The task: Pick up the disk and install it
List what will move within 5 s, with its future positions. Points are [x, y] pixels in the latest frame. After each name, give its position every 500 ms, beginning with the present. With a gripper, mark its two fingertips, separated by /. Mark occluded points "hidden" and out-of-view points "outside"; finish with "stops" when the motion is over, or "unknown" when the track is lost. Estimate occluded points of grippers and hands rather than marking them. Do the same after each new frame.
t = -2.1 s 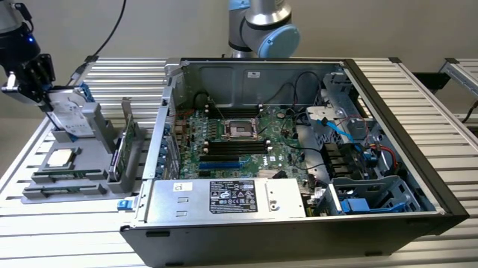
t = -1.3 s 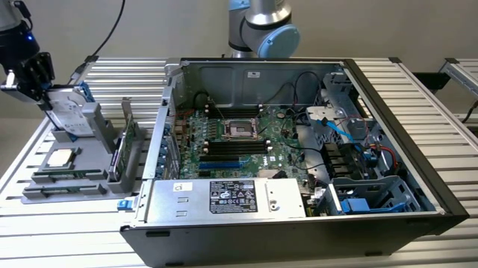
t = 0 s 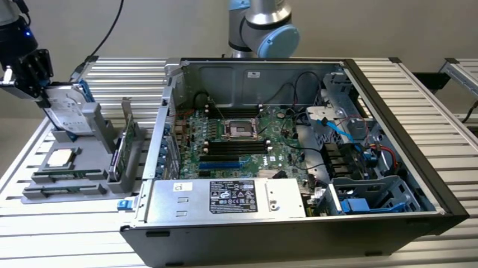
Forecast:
hard disk in blue caddy: [72, 109] [71, 108] [70, 106] [69, 105] [68, 103] [67, 101] [66, 99] [65, 96] [64, 94] [64, 91] [64, 88]
gripper: [50, 99]/[45, 106] [49, 97]/[44, 104] [48, 96]/[43, 102] [46, 94]/[42, 100] [45, 92]/[40, 98] [44, 90]/[39, 96] [43, 87]/[37, 93] [41, 84]/[35, 90] [39, 80]/[34, 87] [40, 77]/[34, 83] [41, 74]/[35, 80]

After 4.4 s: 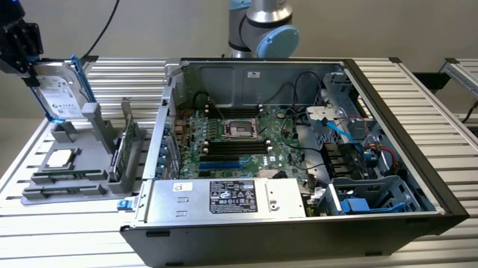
hard disk in blue caddy: [63, 92] [64, 88] [66, 85] [68, 81] [74, 67] [79, 58] [83, 51] [90, 43] [95, 36] [102, 31] [112, 27]
gripper: [39, 78]/[34, 84] [40, 75]/[35, 81] [42, 71]/[36, 77] [44, 68]/[38, 74] [45, 57]/[40, 63] [54, 42]/[49, 48] [60, 34]/[55, 40] [65, 26]/[60, 31] [69, 19]/[64, 24] [75, 12]/[71, 17] [86, 7]/[81, 12]

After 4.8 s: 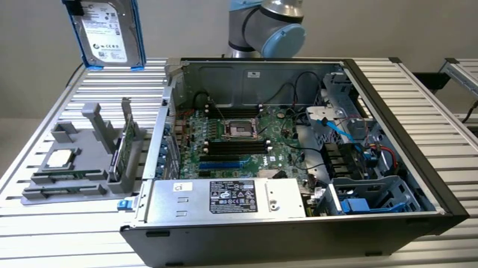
hard disk in blue caddy: [108, 28] [117, 25] [128, 24] [140, 23] [152, 23] [167, 22] [181, 21] [193, 19] [205, 18] [217, 17] [229, 17]
gripper: [81, 9]/[77, 13] [93, 4]/[89, 9] [105, 3]/[101, 7] [118, 2]/[115, 7] [131, 2]/[129, 6] [144, 1]/[142, 5] outside/[156, 3] outside outside outside outside

